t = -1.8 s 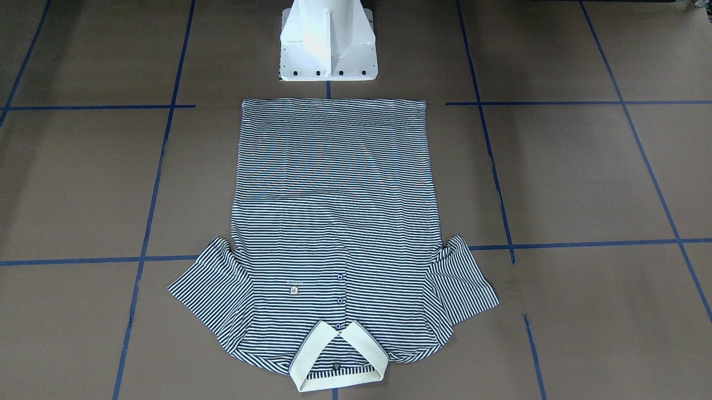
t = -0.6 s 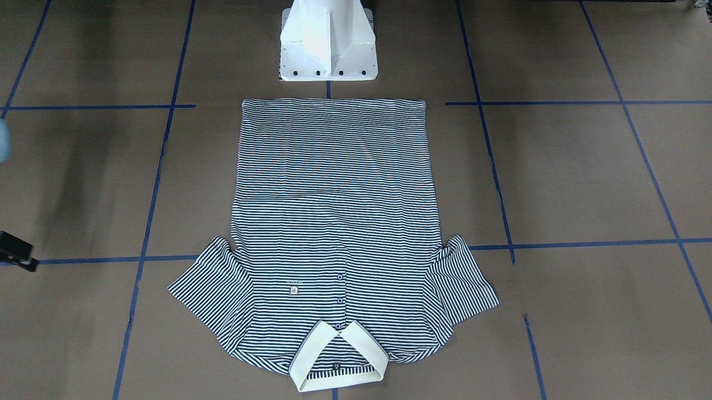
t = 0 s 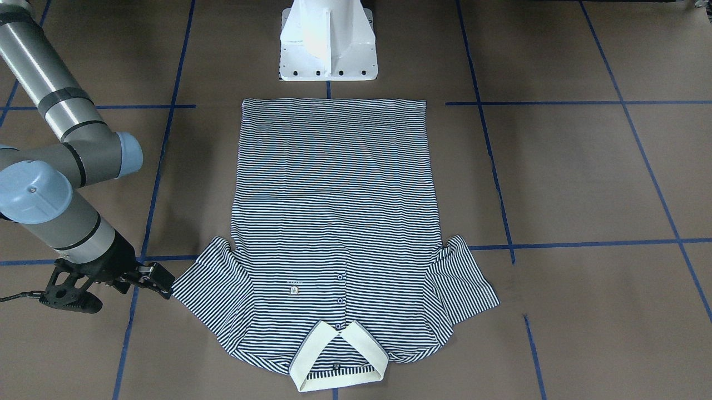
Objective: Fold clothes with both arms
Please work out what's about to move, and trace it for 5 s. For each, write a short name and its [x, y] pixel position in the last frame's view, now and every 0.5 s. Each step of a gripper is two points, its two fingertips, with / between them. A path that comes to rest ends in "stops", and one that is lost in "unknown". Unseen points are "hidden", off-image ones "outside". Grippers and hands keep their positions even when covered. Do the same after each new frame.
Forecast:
robot's left gripper: outside outside outside outside outside outside outside [710, 184]/[672, 165] [595, 224]/[558, 213] [523, 264]/[489, 260] [503, 297]/[474, 293]
robot's right gripper: [167, 295]/[127, 291] [182, 292]/[148, 287] [182, 290]/[164, 287] [190, 290]/[190, 290] [249, 289]/[249, 289] [274, 305]/[273, 305] [279, 317]/[268, 313] [299, 301]/[260, 293] [247, 263]/[209, 259] [203, 234]/[166, 233] [180, 220]/[145, 222]

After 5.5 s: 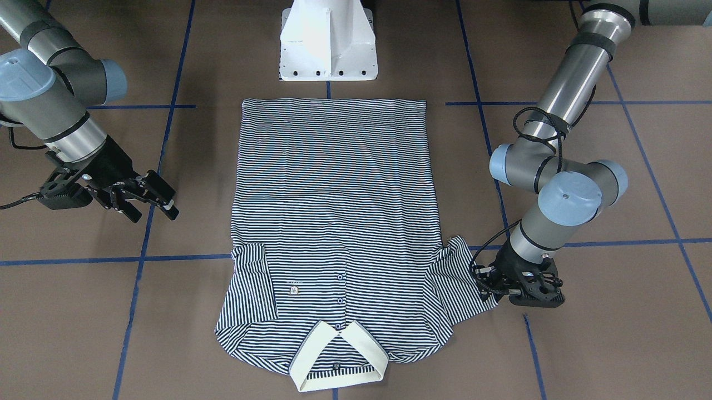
robot's left gripper: [495, 302]/[479, 301] [495, 307]/[495, 307] [474, 290]/[474, 290] [419, 280]/[419, 280] [405, 305]/[404, 306] [414, 310]/[410, 311] [423, 269]/[394, 267] [441, 207]/[412, 200] [445, 203]/[414, 195] stops
robot's right gripper: [175, 218]/[141, 220] [178, 220]/[143, 222] [182, 220]/[148, 223] [185, 220]/[150, 223] [188, 220]/[153, 223] [189, 219]/[154, 222] [210, 214]/[176, 217] [266, 171]/[236, 166] [273, 118]/[249, 109] [259, 112]/[241, 101] [253, 110]/[240, 102]

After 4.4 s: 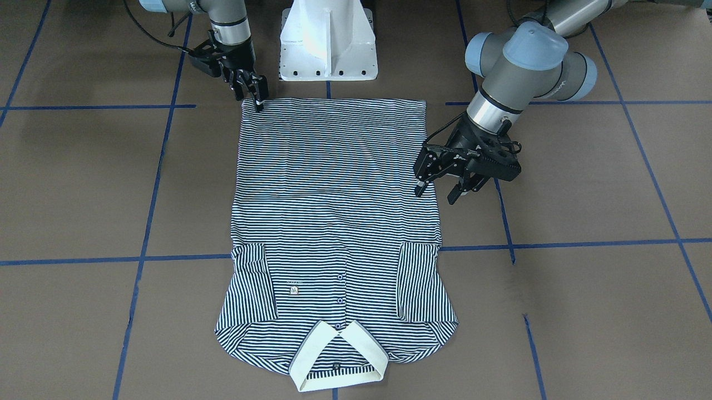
robot's left gripper: [447, 204]/[416, 197] [445, 203]/[415, 196] [445, 202]/[415, 195] [440, 177]/[412, 173] [425, 137]/[400, 136] [421, 116]/[400, 119] [428, 105]/[408, 109] [430, 105]/[411, 109] [426, 105]/[413, 107] [425, 106]/[418, 107] [421, 105]/[421, 105]
robot's right gripper: [260, 112]/[242, 101] [254, 111]/[239, 101] [249, 106]/[244, 103] [250, 99]/[250, 99] stops

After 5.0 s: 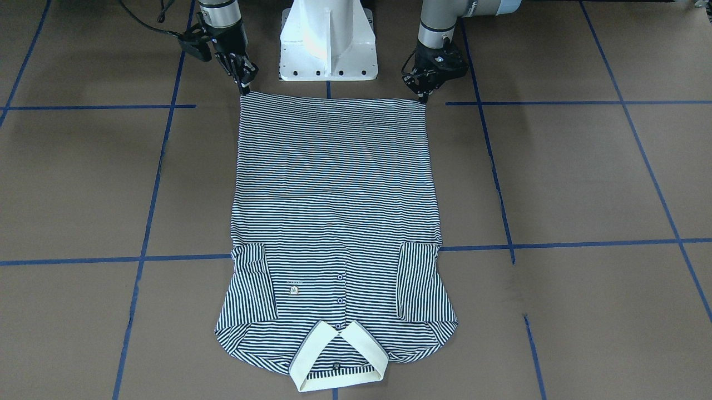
striped polo shirt: [336, 239] [334, 227] [332, 218] [333, 237] [335, 249] [336, 257] [336, 261] stops
robot's left gripper: [421, 105]/[421, 105] [406, 81]/[406, 81] [399, 58]/[398, 58] [417, 110]/[417, 110] [438, 198]/[438, 198] [455, 262]/[454, 262] [462, 287]/[461, 287] [461, 293]/[461, 293] [458, 294]/[456, 294] [452, 290]/[443, 290] [455, 284]/[445, 283]
robot's right gripper: [246, 95]/[246, 95] [240, 86]/[240, 86] [230, 83]/[229, 83] [227, 130]/[226, 130] [223, 216]/[223, 215] [219, 286]/[219, 286] [222, 315]/[222, 315] [222, 321]/[221, 321] [227, 324]/[218, 317] [231, 295]/[216, 285] [232, 224]/[216, 214]

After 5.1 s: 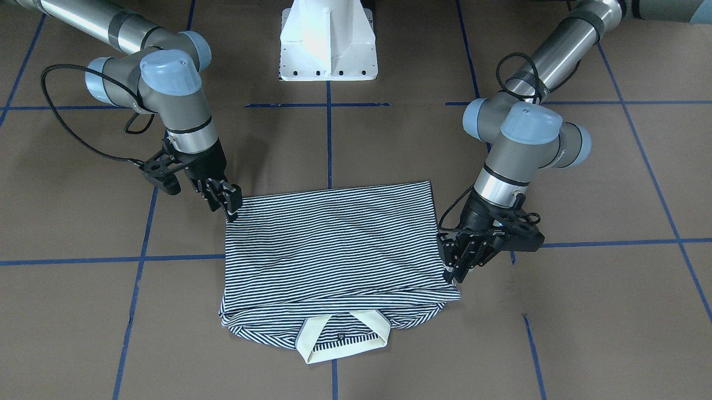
striped polo shirt: [337, 266] [337, 266] [337, 266] [337, 266] [337, 266] [332, 253] [313, 212] [294, 171] [285, 152] stops
robot's left gripper: [455, 283]/[445, 283] [456, 283]/[446, 283] [459, 283]/[449, 283] [460, 283]/[449, 282] [462, 280]/[451, 280] [461, 277]/[451, 277] [458, 274]/[447, 274] [450, 265]/[439, 264] [426, 235]/[415, 233] [413, 172]/[397, 169] [400, 145]/[383, 147]
robot's right gripper: [235, 217]/[219, 207] [239, 214]/[223, 205] [238, 218]/[222, 208] [236, 218]/[221, 209] [231, 214]/[230, 213] [238, 192]/[238, 192] [232, 131]/[232, 131] [241, 62]/[241, 62] [241, 35]/[231, 30] [245, 82]/[216, 68] [227, 129]/[193, 114]

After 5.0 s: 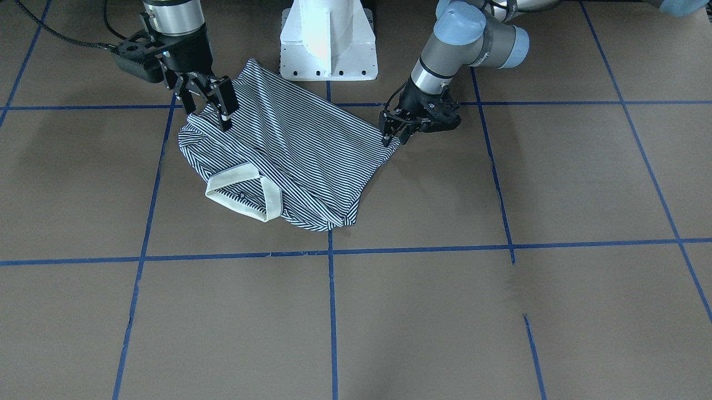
striped polo shirt: [285, 153] [285, 153] [285, 153] [293, 157] [308, 165] [323, 172] [358, 209] [372, 229] stops
robot's left gripper: [400, 146]/[383, 147] [400, 139]/[382, 142] [398, 139]/[382, 142] [395, 147]/[392, 147] [410, 163]/[410, 163] [437, 208]/[437, 208] [451, 296]/[451, 296] [476, 310]/[463, 311] [492, 271]/[477, 270] stops
robot's right gripper: [227, 129]/[193, 113] [231, 142]/[198, 127] [231, 143]/[198, 128] [231, 144]/[198, 129] [234, 145]/[200, 130] [237, 142]/[203, 128] [238, 141]/[205, 128] [257, 141]/[223, 128] [320, 137]/[281, 131] [346, 139]/[308, 138] [354, 139]/[319, 139]

